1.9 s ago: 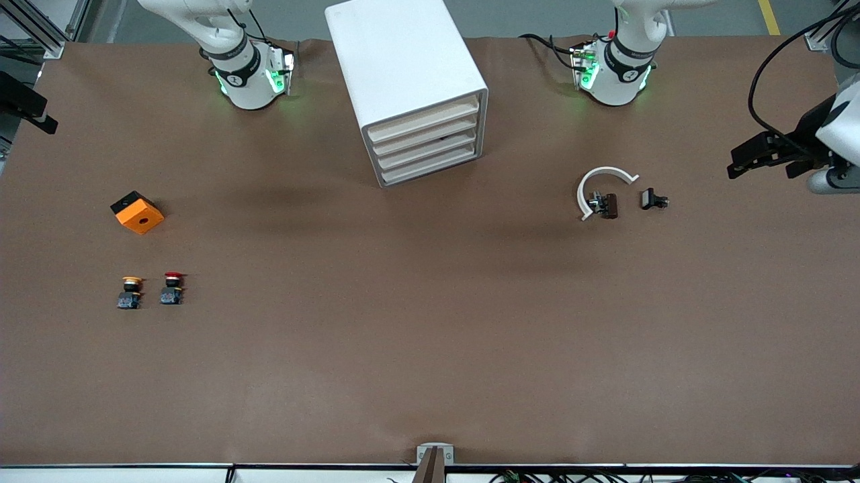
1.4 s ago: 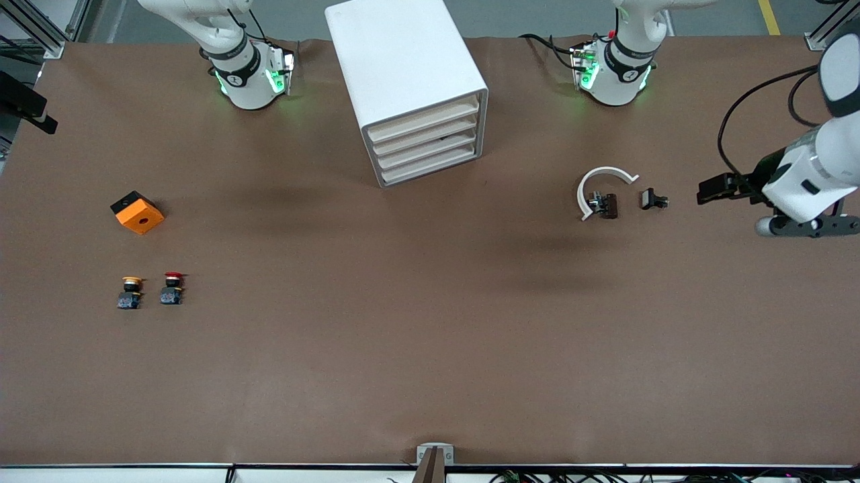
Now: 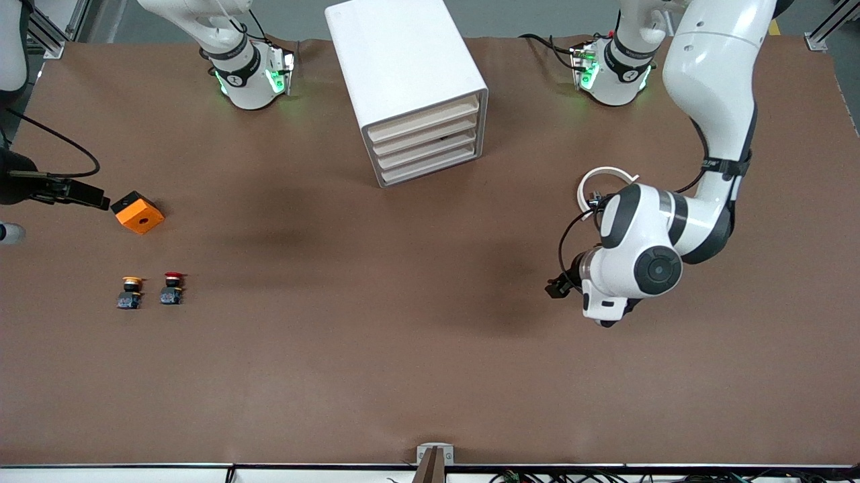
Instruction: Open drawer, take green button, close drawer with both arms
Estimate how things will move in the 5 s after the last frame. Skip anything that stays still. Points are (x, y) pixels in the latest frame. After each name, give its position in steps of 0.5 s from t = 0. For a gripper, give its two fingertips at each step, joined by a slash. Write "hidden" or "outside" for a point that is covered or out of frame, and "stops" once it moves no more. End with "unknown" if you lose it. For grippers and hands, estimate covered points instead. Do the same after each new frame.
robot's left gripper: (553, 282)/(582, 258) (520, 279)/(537, 247) (500, 239)/(510, 206) (484, 216)/(488, 187) (469, 185)/(470, 171) (469, 164)/(471, 152) (470, 152)/(472, 141) (468, 142)/(470, 131) (469, 136)/(470, 129) stops
robot's right gripper: (57, 199)/(106, 204) (133, 189)/(178, 209) (215, 180)/(252, 206) (258, 181)/(292, 212) (280, 184)/(312, 216) (280, 186)/(311, 218) (285, 187)/(317, 219) (286, 189)/(318, 221) (286, 190)/(318, 222) (308, 194)/(337, 228) (339, 207)/(366, 239)

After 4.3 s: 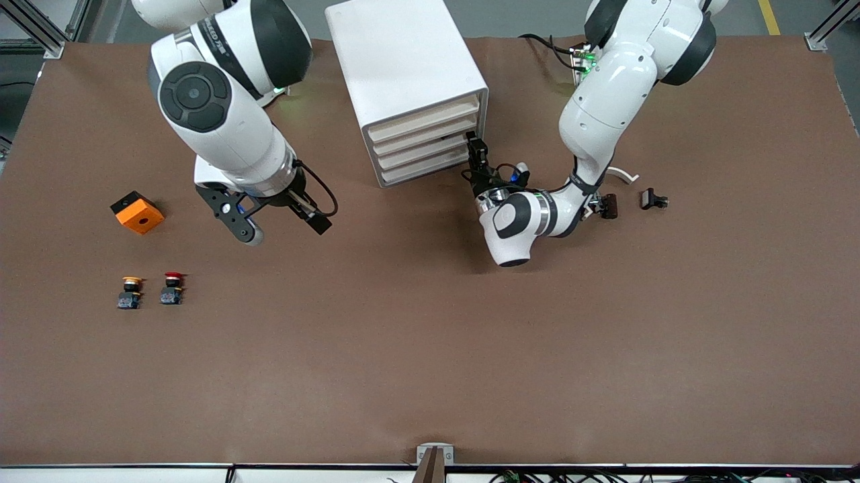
white drawer: (413, 99) (413, 99) (413, 99) (415, 107) (421, 125) (427, 141) (431, 154) (432, 158) stops
green push button: hidden hidden hidden (449, 136) (456, 146) (463, 162) (471, 170) (474, 174) (475, 177) stops
robot's left gripper: (468, 136)/(469, 131) (467, 134)/(467, 130) (466, 134)/(467, 130) (467, 142)/(467, 138) (473, 159)/(473, 155) (479, 174)/(480, 171) (487, 185)/(488, 182) (489, 189)/(489, 186) (491, 196)/(492, 187) (495, 207)/(497, 184) (509, 219)/(515, 192)
robot's right gripper: (291, 192)/(322, 225) (329, 197)/(357, 231) (357, 211)/(385, 241) (370, 202)/(396, 234) (383, 197)/(409, 228) (407, 186)/(434, 215) (437, 172)/(464, 198) (445, 165)/(472, 190) (450, 171)/(476, 196) (452, 175)/(477, 199) (450, 178)/(474, 202)

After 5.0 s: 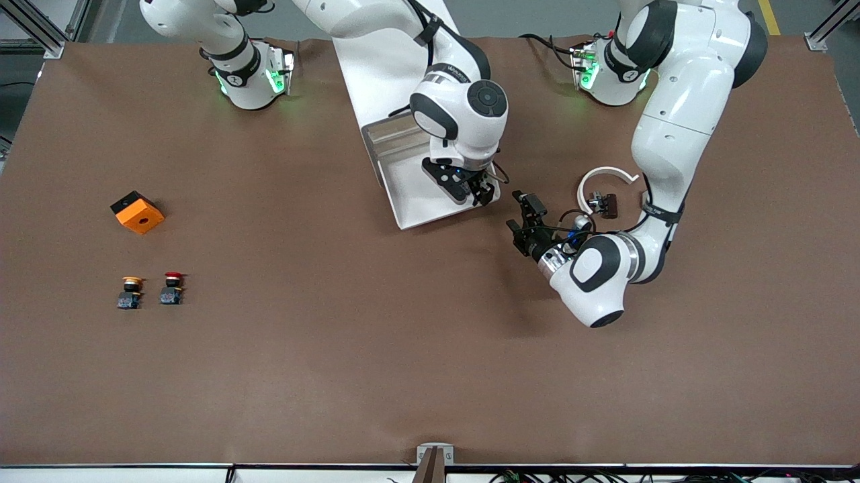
green push button: (476, 181) (476, 181) (476, 181) (476, 183) (464, 195) (453, 208) (406, 222) (326, 240) (270, 256) (232, 258) (216, 259)
robot's left gripper: (509, 219)/(514, 192) (513, 243)/(531, 211) (518, 263)/(542, 234) (505, 289)/(531, 264) (502, 304)/(532, 283) (511, 314)/(542, 294) (511, 314)/(542, 294) (486, 298)/(519, 281) (455, 273)/(489, 261) (437, 246)/(471, 237) (428, 223)/(462, 216)
robot's right gripper: (450, 178)/(474, 202) (451, 177)/(475, 201) (454, 179)/(477, 201) (460, 187)/(471, 197) (464, 191)/(475, 201) (457, 201)/(469, 213) (386, 229)/(400, 240) (303, 261)/(320, 271) (255, 275)/(272, 282) (214, 271)/(230, 276) (205, 271)/(221, 273)

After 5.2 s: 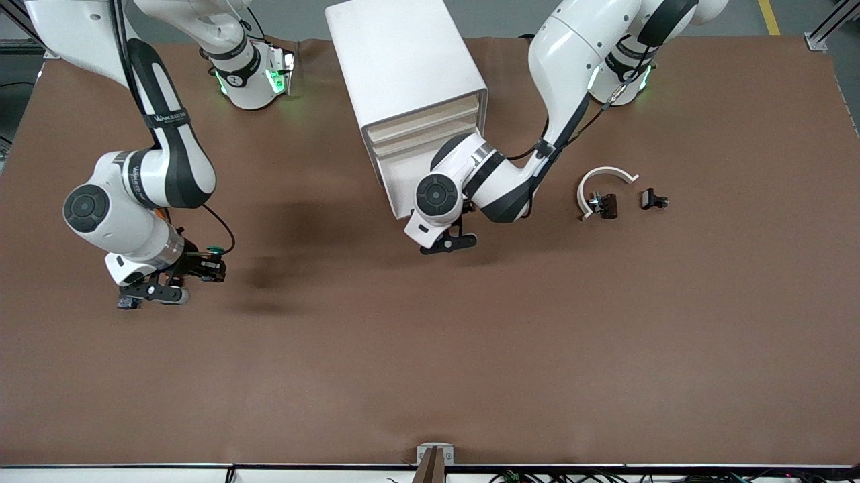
white drawer: (430, 152) (423, 133) (418, 116) (413, 99) stops
green push button: (214, 262) (222, 272) (216, 276) (210, 280) (212, 286) stops
robot's left gripper: (426, 215)/(460, 209) (421, 195)/(455, 190) (417, 178)/(450, 172) (413, 172)/(446, 163) (412, 169)/(444, 159) (412, 165)/(444, 154) (412, 163)/(444, 151) (416, 177)/(448, 164) (444, 224)/(477, 209) (520, 236)/(562, 227) (656, 229)/(700, 223)
robot's right gripper: (205, 276)/(221, 278) (213, 284)/(229, 286) (206, 291)/(221, 292) (201, 292)/(216, 294) (204, 297)/(219, 298) (204, 297)/(219, 298) (200, 296)/(222, 298) (187, 296)/(221, 299) (146, 274)/(187, 276) (88, 240)/(135, 244) (47, 217)/(99, 222)

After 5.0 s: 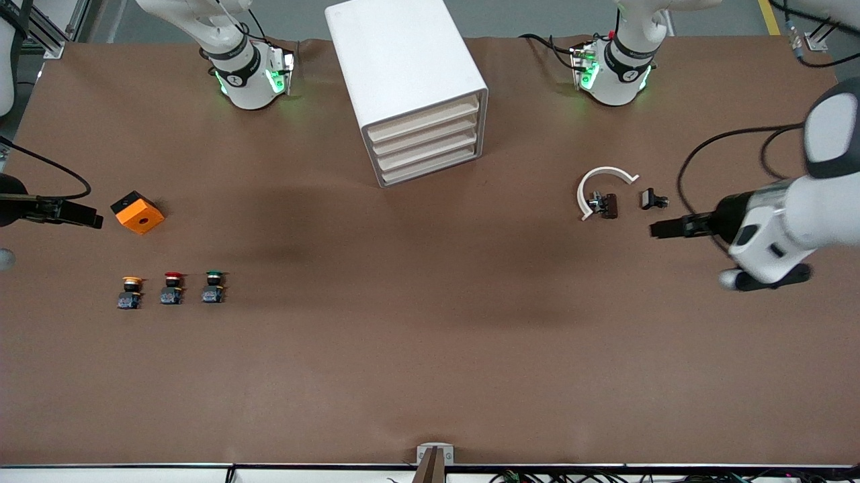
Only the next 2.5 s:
robot's left gripper: (653, 230)/(696, 224) (692, 192)/(741, 187) (712, 168)/(763, 167) (723, 166)/(776, 162) (724, 173)/(777, 170) (727, 173)/(780, 170)
robot's right gripper: (48, 217)/(100, 223) (24, 211)/(81, 217) outside/(59, 180) (19, 139)/(74, 145) (22, 141)/(77, 146) (15, 140)/(69, 146)

